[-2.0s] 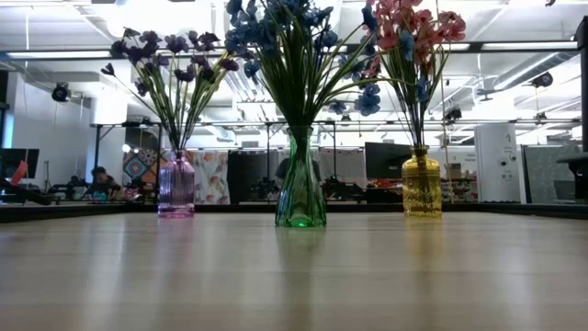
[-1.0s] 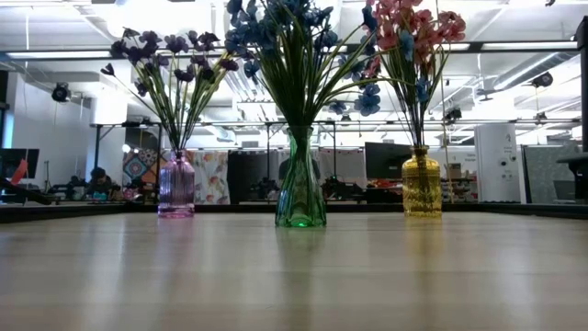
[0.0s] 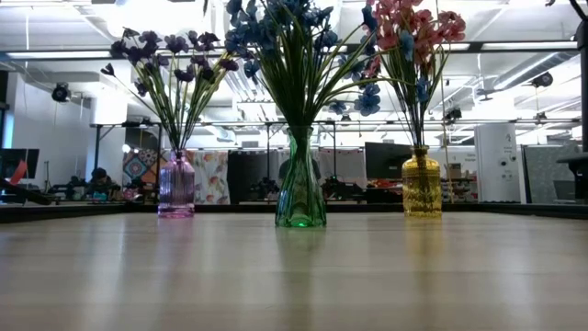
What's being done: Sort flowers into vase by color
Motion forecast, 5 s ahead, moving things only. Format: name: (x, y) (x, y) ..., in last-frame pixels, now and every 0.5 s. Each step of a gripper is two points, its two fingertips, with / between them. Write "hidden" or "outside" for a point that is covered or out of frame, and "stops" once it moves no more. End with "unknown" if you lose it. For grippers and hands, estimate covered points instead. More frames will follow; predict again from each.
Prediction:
purple flower bunch: (206, 4) (201, 3) (206, 4) (198, 3) (169, 3) (176, 6) (191, 8) (188, 10) (188, 15) (189, 27) (191, 26)
robot's left gripper: outside outside outside outside outside outside (187, 15)/(187, 15) (186, 31)/(186, 31) (185, 38)/(185, 38) (189, 52)/(189, 52) (193, 54)/(193, 54)

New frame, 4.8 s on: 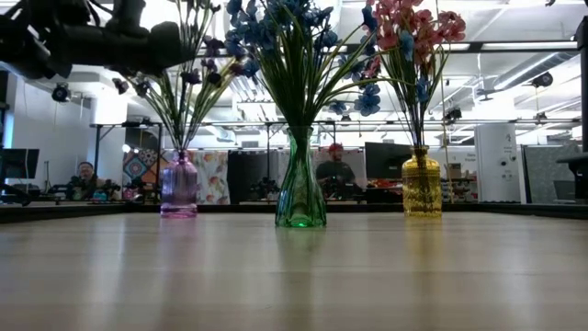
purple flower bunch: (191, 29) (191, 20) (189, 11) (185, 5) (185, 4) (191, 4) (197, 4) (200, 4) stops
robot's left gripper: (191, 55)/(191, 55) (190, 45)/(190, 45) (192, 27)/(192, 27) (183, 6)/(183, 6) outside outside (198, 1)/(198, 1) stops

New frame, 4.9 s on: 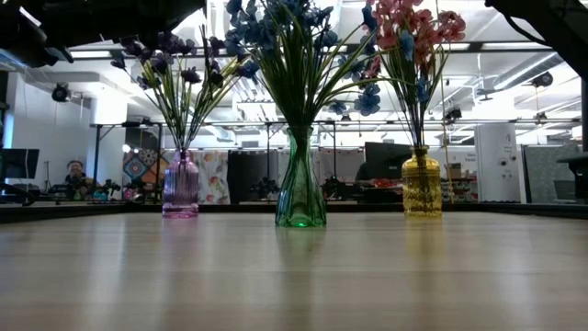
purple flower bunch: (201, 4) (206, 4) (210, 4) (218, 4) (216, 4) (212, 4) stops
robot's left gripper: (201, 3)/(201, 3) (201, 4)/(202, 2) (204, 21)/(207, 10) (206, 26)/(204, 15) (192, 77)/(187, 63) (183, 103)/(176, 89) (169, 119)/(168, 115) (164, 108)/(165, 107) (145, 128)/(155, 130) (133, 140)/(153, 143) (147, 141)/(166, 142)

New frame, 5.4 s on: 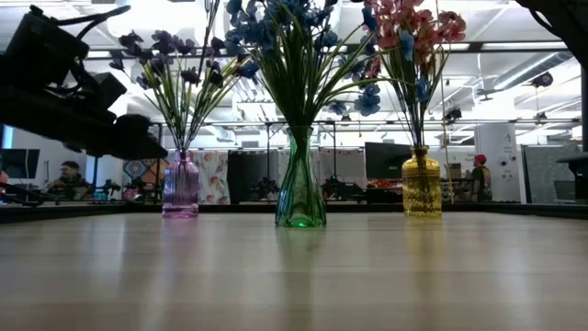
robot's left gripper: (144, 149)/(165, 153) (153, 149)/(176, 151) (167, 149)/(191, 151) (175, 151)/(198, 154) (174, 156)/(197, 160) (176, 160)/(199, 164) (178, 165)/(202, 169) (176, 172)/(200, 176) stops

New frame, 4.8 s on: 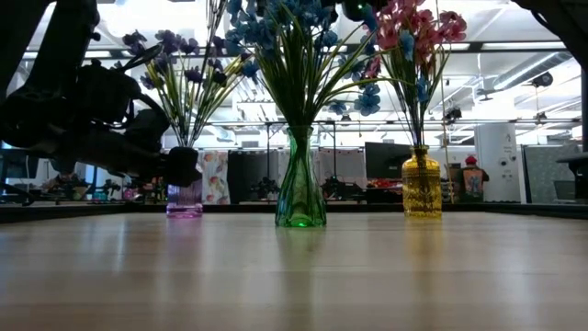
purple flower bunch: (217, 7) (213, 14) (210, 22) (209, 21) (208, 21) (207, 21) (202, 27) (202, 32) (202, 36) (201, 46) (202, 56)
robot's right gripper: outside (207, 3)/(207, 4) (205, 14)/(205, 15) (204, 13)/(204, 13) (202, 15)/(203, 16) (201, 13)/(202, 13) (198, 20)/(198, 20) (198, 33)/(198, 34) (198, 34)/(199, 34) (196, 44)/(196, 45) (196, 46)/(197, 47)

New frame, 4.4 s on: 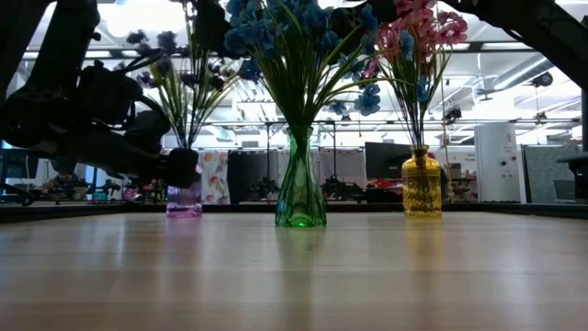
purple flower bunch: (187, 96) (191, 96) (195, 96) stops
purple flower bunch: (201, 44) (202, 54) (202, 63) (202, 73) (202, 74) (203, 76) (208, 78) stops
robot's right gripper: (195, 44)/(196, 44) (196, 46)/(197, 47) (199, 57)/(199, 57) (198, 67)/(198, 67) (198, 68)/(198, 68) (194, 75)/(202, 78) (196, 65)/(209, 70) (201, 65)/(205, 67) (203, 66)/(203, 66) stops

